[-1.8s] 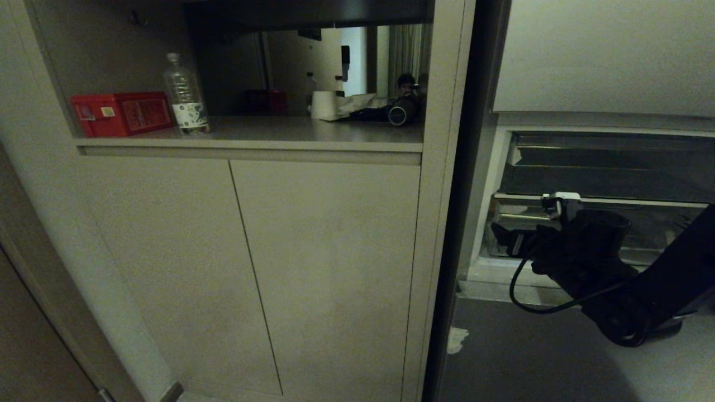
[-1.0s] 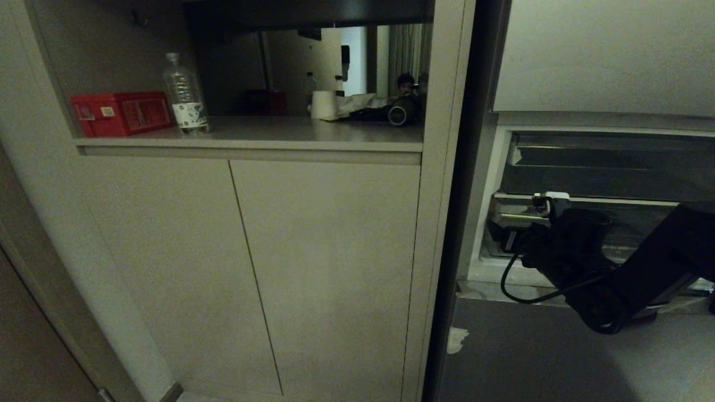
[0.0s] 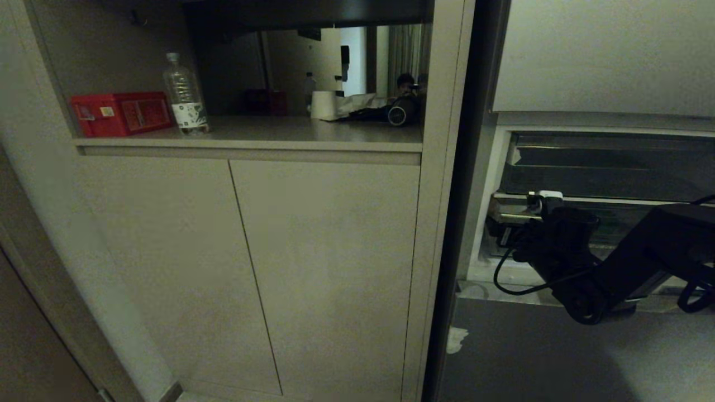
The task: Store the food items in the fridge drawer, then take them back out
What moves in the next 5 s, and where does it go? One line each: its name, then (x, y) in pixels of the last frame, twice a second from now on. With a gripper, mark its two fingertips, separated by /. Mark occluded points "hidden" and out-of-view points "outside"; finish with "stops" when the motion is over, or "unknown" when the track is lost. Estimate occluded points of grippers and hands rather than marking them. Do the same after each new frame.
green bell pepper: (606, 226) (606, 226) (606, 226) (611, 230) (616, 234) (620, 237) hidden hidden hidden (620, 237) (620, 237)
robot's right gripper: (486, 215)/(530, 219) (485, 215)/(528, 219) (493, 218)/(516, 220) (491, 219)/(492, 219) (495, 223)/(496, 223) (513, 238)/(514, 238) (516, 255)/(537, 256) (527, 257)/(563, 258) (550, 215)/(551, 215) (551, 191)/(552, 191) (546, 193)/(548, 194)

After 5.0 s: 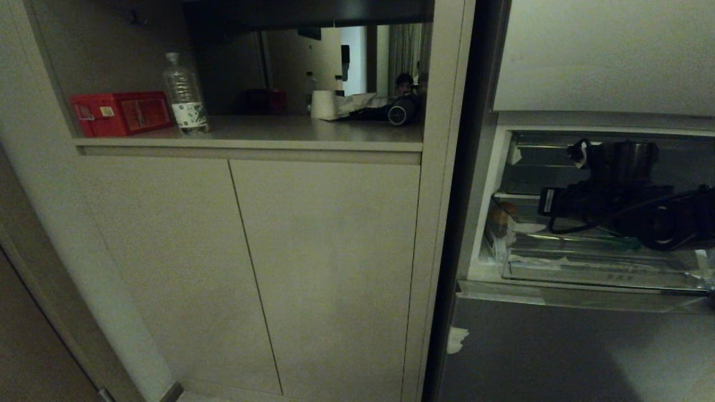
clear plastic fridge drawer: (613, 243) (613, 243) (613, 243) (615, 247) (621, 261) (628, 274) (630, 277) stops
round yellow-brown onion: (505, 214) (505, 214) (505, 214) (507, 216) (515, 229) (525, 241) (527, 243) stops
green bell pepper: (620, 237) (620, 237) (620, 237) (624, 240) (648, 256) (673, 272) (676, 276) (681, 281) stops
robot's right gripper: (546, 193)/(548, 194) (541, 203)/(543, 203) (553, 208)/(554, 208) (567, 215)/(569, 215) (583, 236)/(584, 236) (596, 243)/(597, 243) (608, 255)/(610, 255) (625, 272)/(627, 272) (639, 272)/(640, 272) (618, 245)/(620, 245) (681, 269)/(683, 269)

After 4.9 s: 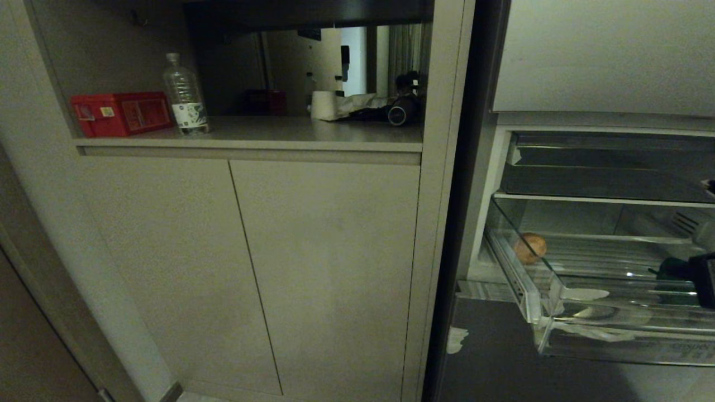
clear plastic fridge drawer: (632, 281) (632, 281) (632, 281) (632, 281) (629, 290) (623, 303) (618, 316) (613, 328) (607, 341) (605, 347) (604, 347)
round yellow-brown onion: (530, 248) (530, 248) (530, 248) (530, 248) (527, 255) (524, 266) (520, 277) (517, 289) (513, 302) stops
green bell pepper: (681, 281) (681, 281) (681, 281) (681, 281) (677, 290) (670, 302) (663, 315) (655, 328) (647, 341) (643, 347) (642, 347)
robot's right gripper: (666, 262)/(668, 262) outside outside outside stops

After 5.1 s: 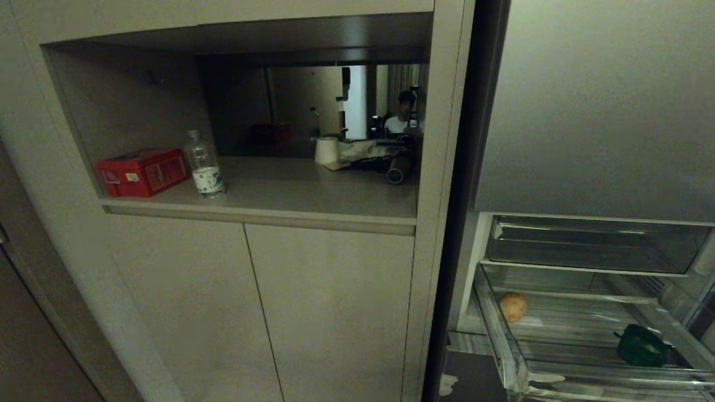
clear plastic fridge drawer: (604, 347) (611, 357) (634, 382) stops
round yellow-brown onion: (512, 307) (516, 316) (534, 339) stops
green bell pepper: (642, 347) (653, 359) (686, 388) stops
robot's right gripper: outside outside outside outside outside (672, 340)/(673, 340) (607, 334)/(608, 334) (583, 347)/(584, 347) (573, 350)/(575, 350) (559, 348)/(561, 348) (537, 343)/(562, 344)

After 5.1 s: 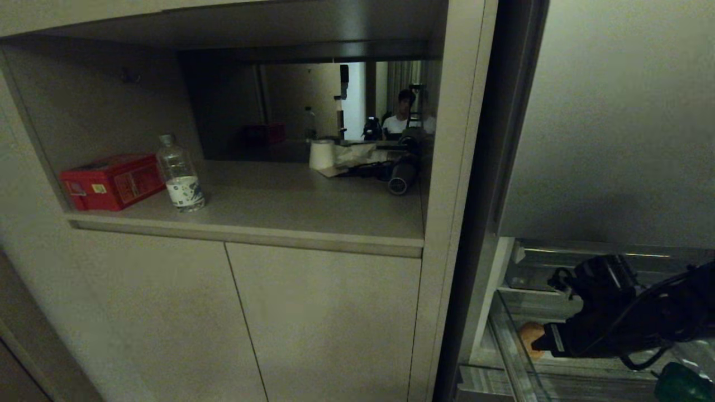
round yellow-brown onion: (534, 339) (534, 339) (534, 339) (533, 339) (533, 338) (532, 338) (532, 337) (533, 335) (541, 342) (558, 354) (580, 364)
robot's right gripper: (533, 340)/(561, 341) (522, 343)/(562, 346) (511, 335)/(555, 340) (508, 334)/(551, 340) (514, 335)/(559, 344) (516, 335)/(563, 344) (518, 334)/(565, 344) (519, 333)/(554, 340) (528, 343)/(551, 348) (543, 353)/(568, 358) (565, 365)/(591, 371)

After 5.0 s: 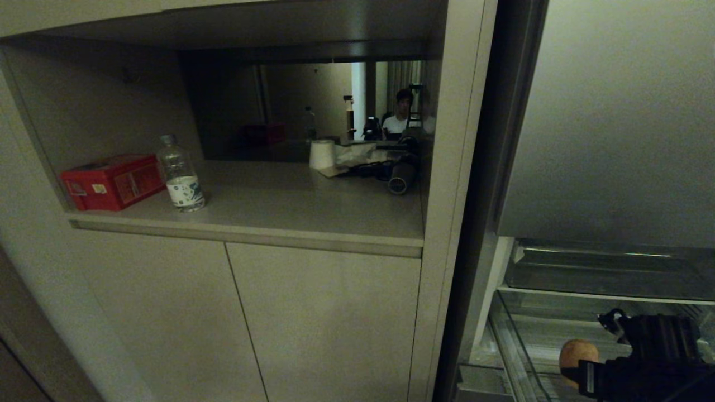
round yellow-brown onion: (580, 364) (603, 358) (639, 343) (682, 326) (714, 318) (714, 319) (714, 316) (714, 316) hidden hidden hidden
robot's right gripper: (565, 365)/(591, 371) (586, 363)/(615, 370) (617, 341)/(648, 351) (658, 328)/(694, 338) (693, 320)/outside (708, 314)/outside outside outside outside outside outside

